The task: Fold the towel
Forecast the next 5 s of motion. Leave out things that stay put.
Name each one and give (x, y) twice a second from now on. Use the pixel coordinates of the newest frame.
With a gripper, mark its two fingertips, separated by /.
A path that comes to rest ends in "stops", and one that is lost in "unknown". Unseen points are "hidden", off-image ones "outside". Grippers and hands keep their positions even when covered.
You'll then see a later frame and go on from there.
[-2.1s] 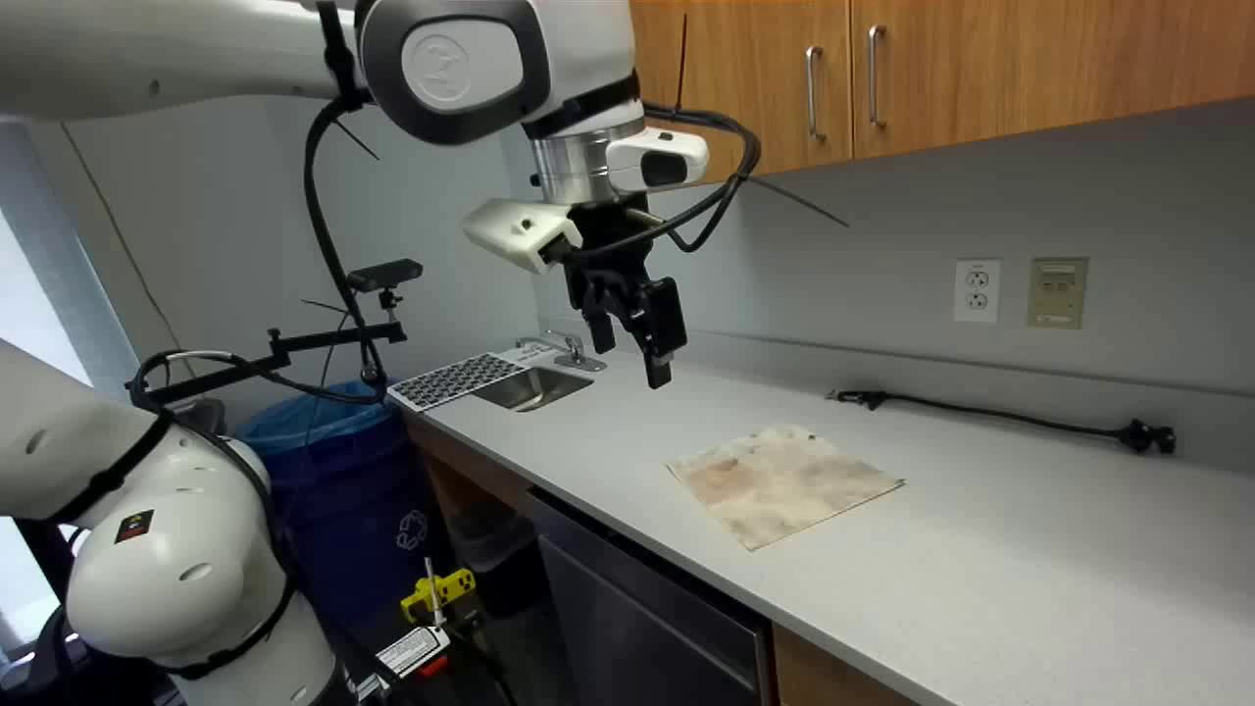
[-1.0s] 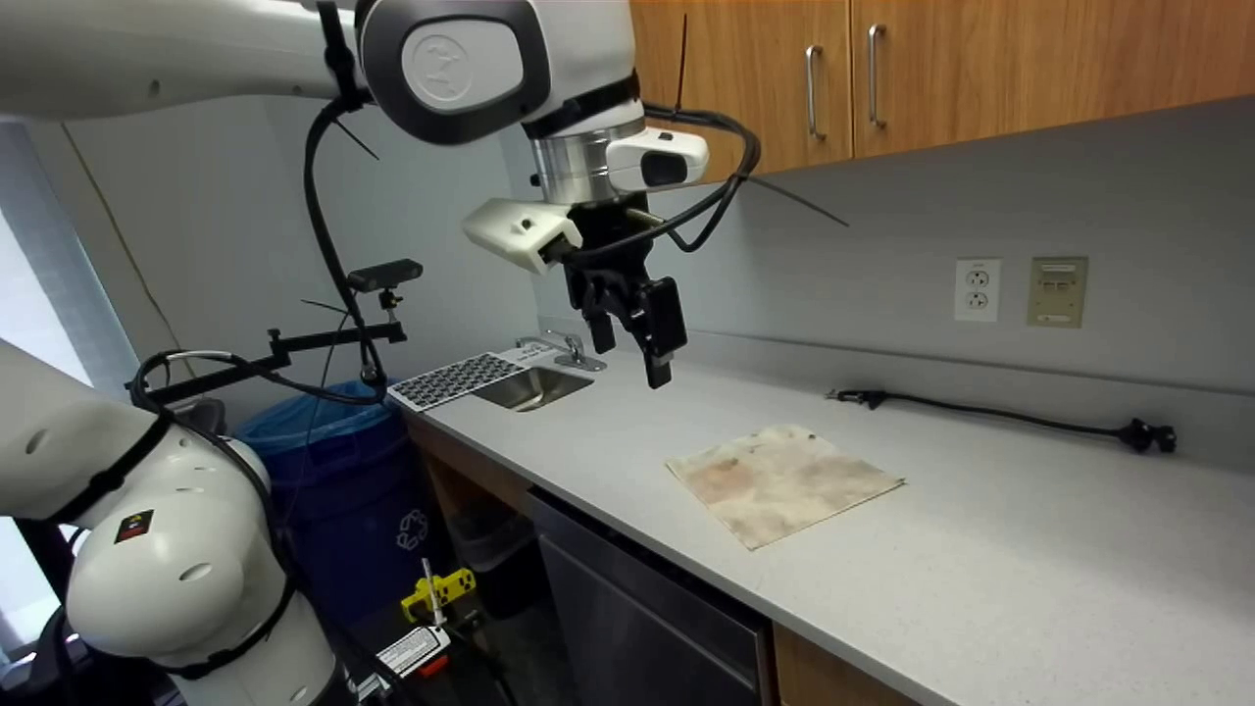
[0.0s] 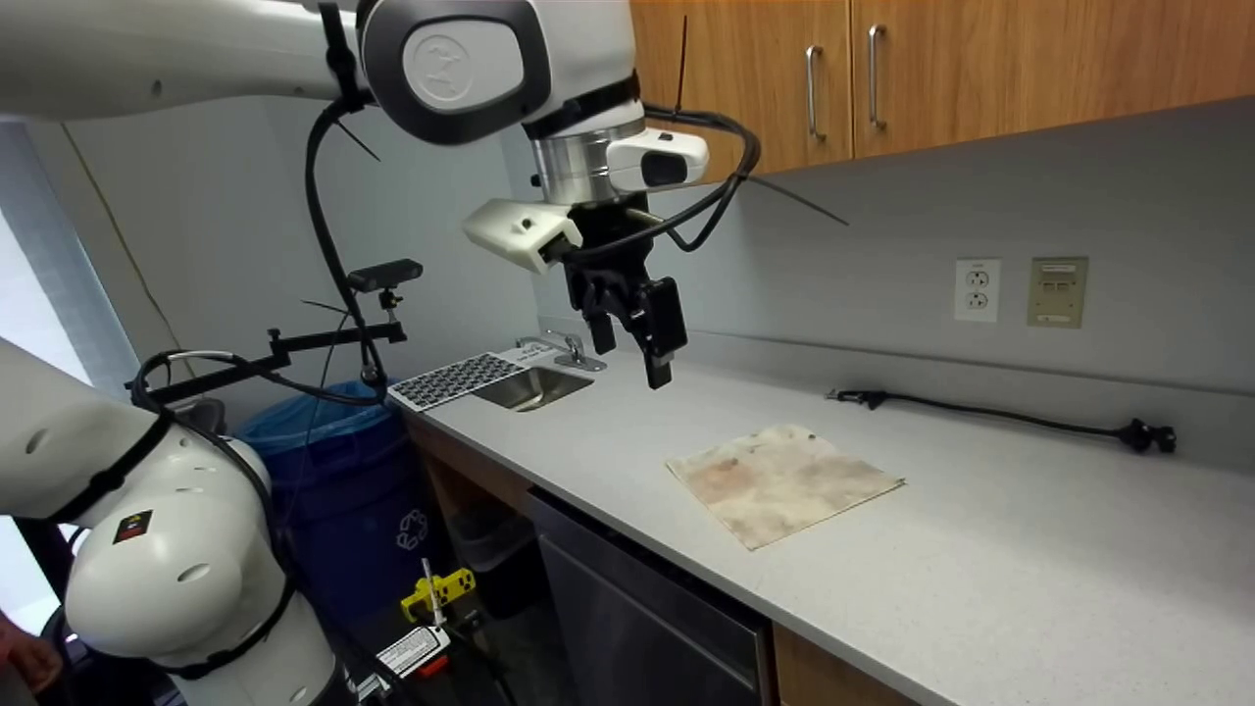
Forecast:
gripper: (661, 384)/(610, 354) (678, 341)/(628, 323) (695, 328)/(649, 314) (710, 338)/(663, 325) (768, 384)/(719, 367) (782, 403)/(733, 384) (768, 413)/(723, 389) (760, 450)/(721, 418) (757, 487)/(723, 448) (772, 514)/(739, 474) (768, 512)/(735, 474)

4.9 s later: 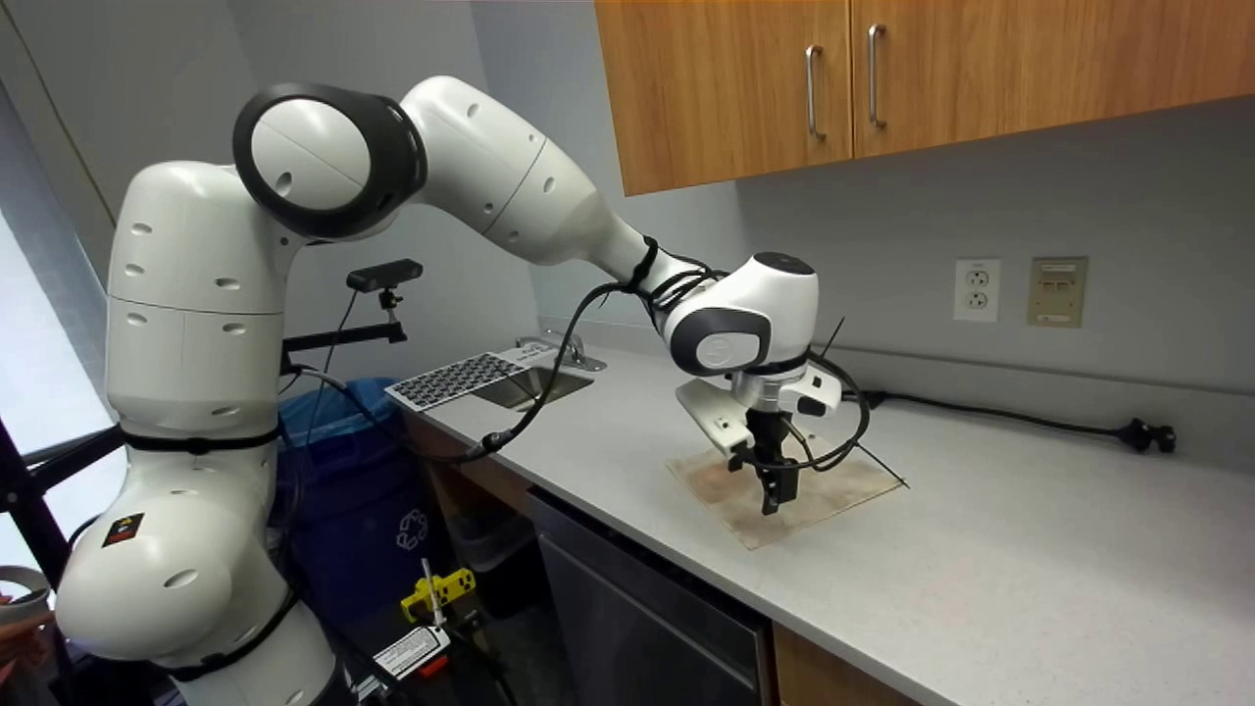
stained beige towel: (782, 482) (782, 482) (782, 482) (782, 482) (782, 482) (783, 485) (784, 488) (786, 492) (791, 501) (802, 512) (814, 524)
gripper: (768, 513)/(736, 474) (771, 519)/(736, 484) (772, 520)/(736, 487) (771, 519)/(736, 486) (781, 527)/(746, 493) (779, 551)/(748, 517) (780, 550)/(760, 525) (778, 545)/(775, 540) (797, 547)/(794, 543) (829, 545)/(825, 542) (848, 544)/(844, 542)

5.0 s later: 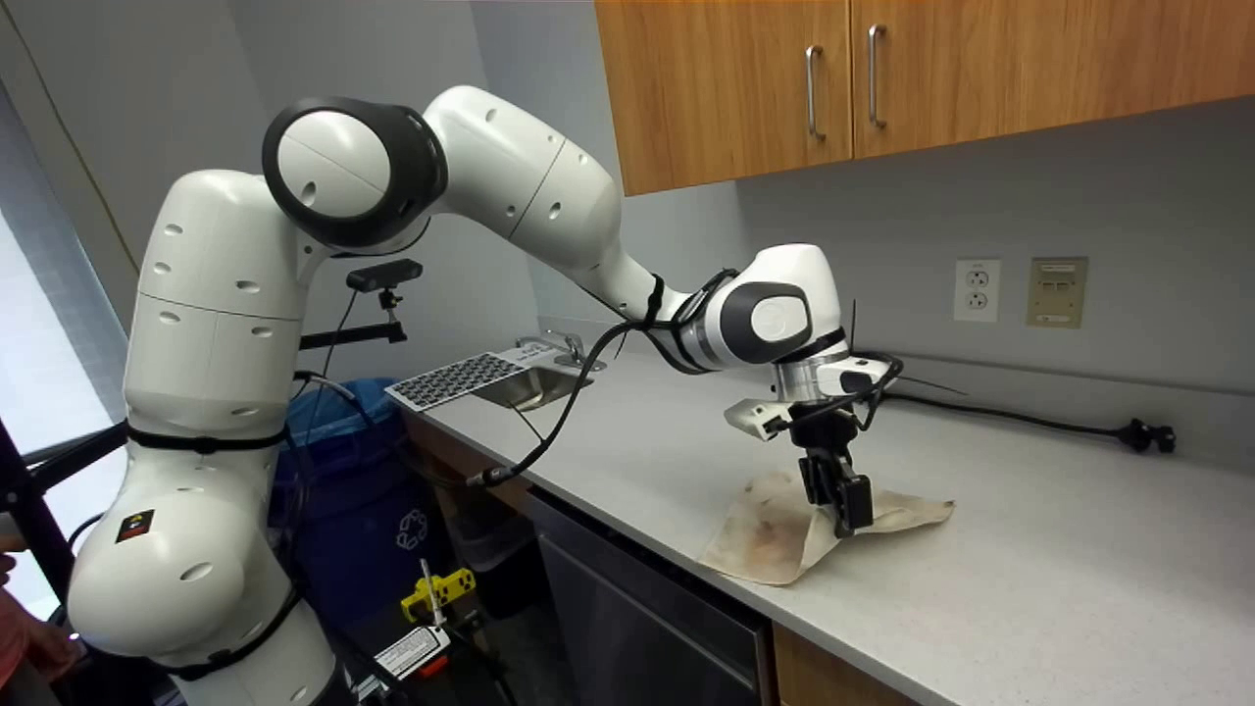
gripper: (848, 544)/(844, 542) (825, 520)/(822, 519) (817, 477)/(813, 477) (817, 474)/(813, 474) (792, 510)/(787, 510) (793, 492)/(789, 492) (786, 483)/(772, 481) (798, 481)/(760, 475) (781, 475)/(739, 464) (783, 478)/(741, 464) (757, 474)/(717, 458)

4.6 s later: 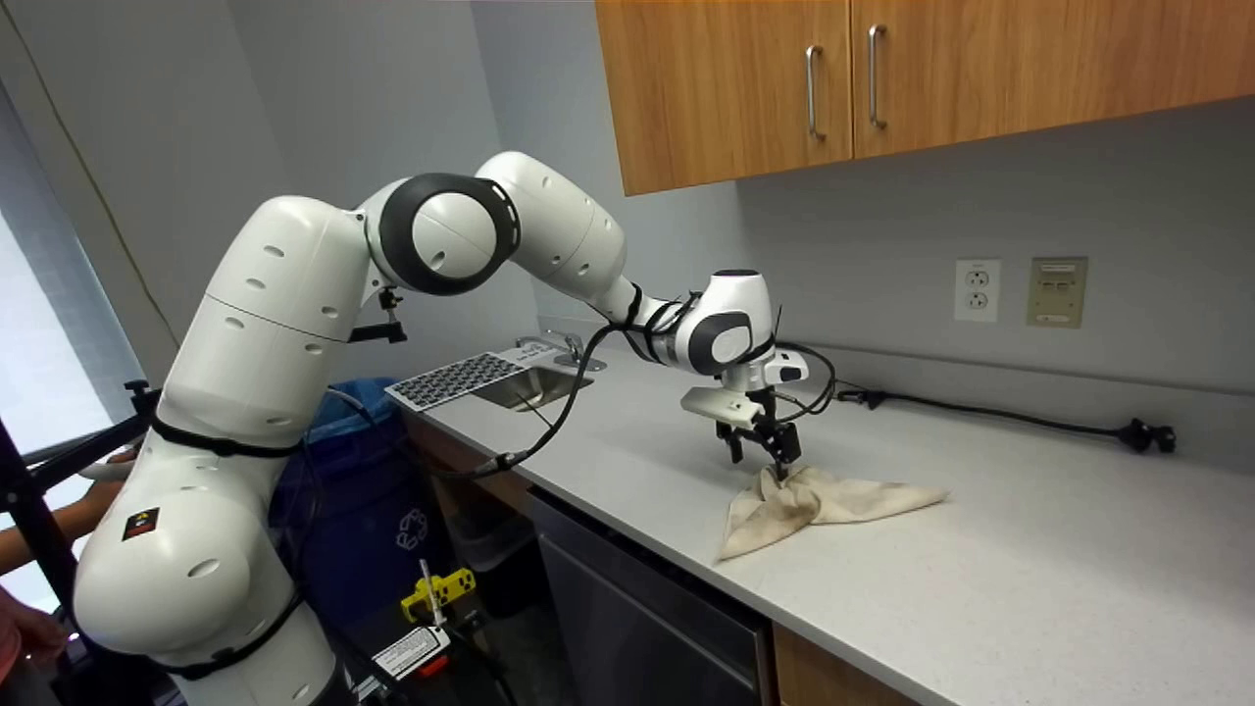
stained beige towel: (810, 506) (810, 506) (810, 506) (810, 507) (810, 508) (810, 508) (810, 508) (809, 509) (806, 512) (803, 516) (795, 531)
gripper: (781, 478)/(740, 463) (752, 473)/(713, 457) (746, 470)/(706, 456) (767, 487)/(724, 475) (775, 501)/(730, 488) (774, 530)/(732, 513) (773, 550)/(733, 529) (767, 553)/(734, 534) (755, 551)/(745, 544) (752, 559)/(750, 558) (737, 595)/(735, 594)

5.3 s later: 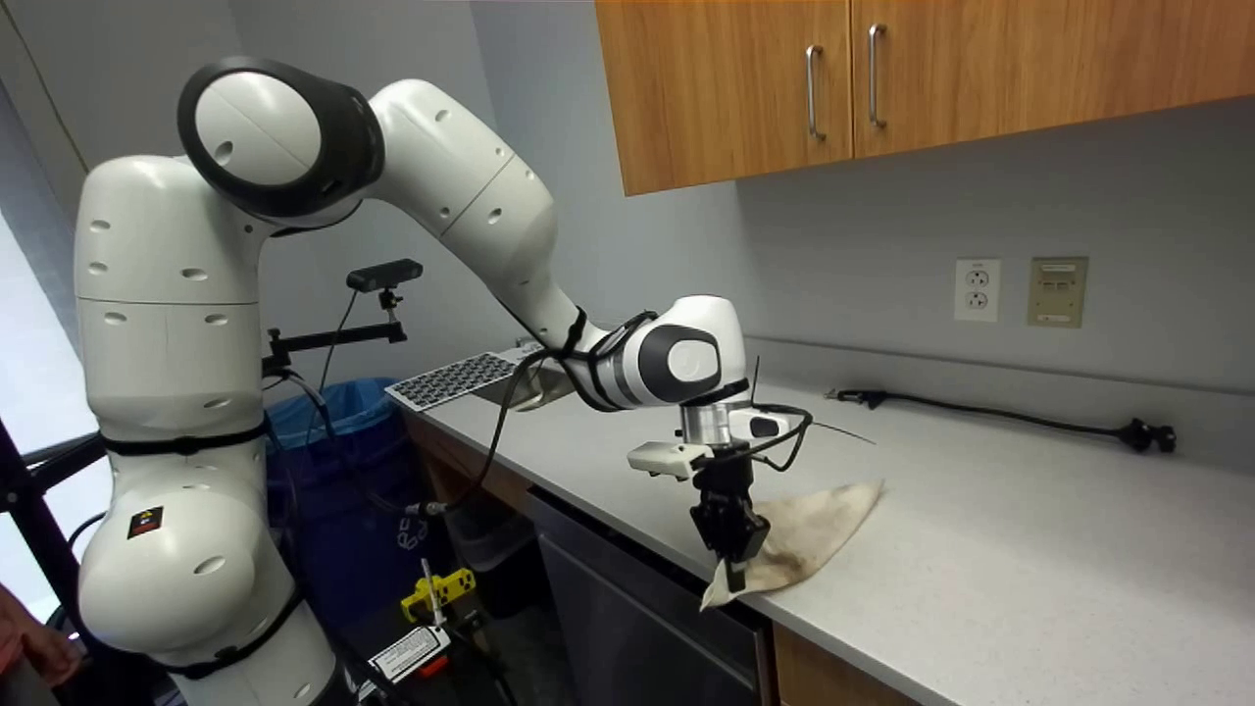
stained beige towel: (790, 537) (794, 517) (788, 494) (789, 482) (793, 497) (798, 511) (800, 504) stops
gripper: (738, 589)/(735, 588) (756, 511)/(754, 511) (767, 458)/(765, 458) (784, 432)/(782, 432) (787, 459)/(785, 459) (791, 521)/(789, 521) (812, 487)/(810, 487) (824, 479)/(813, 478) (846, 479)/(810, 475) (850, 462)/(807, 456) (843, 470)/(802, 459)

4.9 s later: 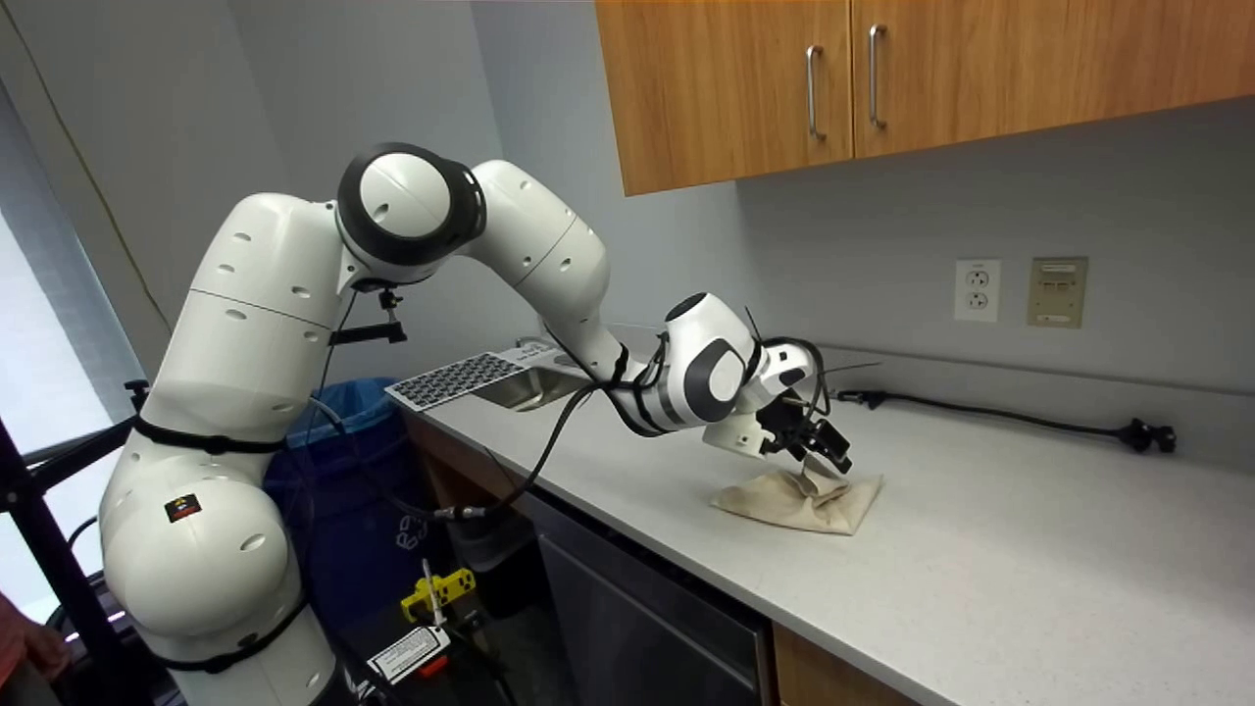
gripper: (843, 467)/(802, 457) (840, 486)/(798, 475) (835, 489)/(793, 479) (850, 480)/(807, 472) (856, 448)/(812, 443) (825, 473)/(800, 470) (796, 499)/(795, 499) (806, 524)/(806, 524) (827, 511)/(827, 511) (836, 504)/(835, 504) (837, 489)/(837, 489)

